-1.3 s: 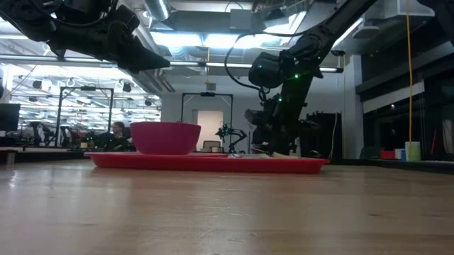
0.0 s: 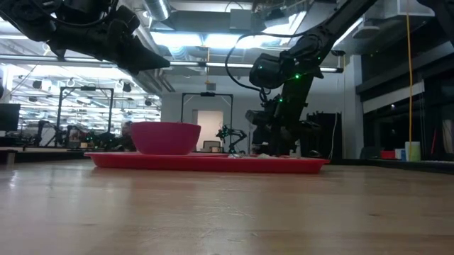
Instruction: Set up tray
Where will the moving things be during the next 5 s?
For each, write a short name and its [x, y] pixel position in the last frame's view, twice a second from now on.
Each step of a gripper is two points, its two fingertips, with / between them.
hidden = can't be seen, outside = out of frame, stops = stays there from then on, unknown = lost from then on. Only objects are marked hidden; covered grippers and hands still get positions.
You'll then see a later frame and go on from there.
robot's left gripper: [168, 63]/[168, 63] [168, 63]/[168, 63] [169, 58]/[169, 58] [160, 57]/[160, 57] [137, 55]/[137, 55] [128, 49]/[128, 49] [125, 53]/[125, 53] stops
robot's right gripper: [270, 156]/[276, 157] [268, 141]/[274, 142] [265, 96]/[268, 97] [261, 104]/[262, 104] [276, 90]/[276, 90] [279, 88]/[279, 88] [278, 87]/[279, 88] [277, 78]/[277, 78] [327, 63]/[327, 63] [363, 41]/[362, 42] [369, 37]/[366, 39]

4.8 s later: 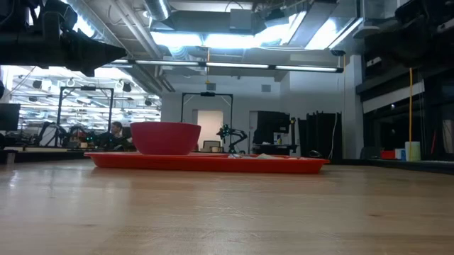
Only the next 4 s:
robot's right gripper: [368, 38]/[366, 39] [369, 35]/[366, 38] [388, 41]/[385, 43] stops

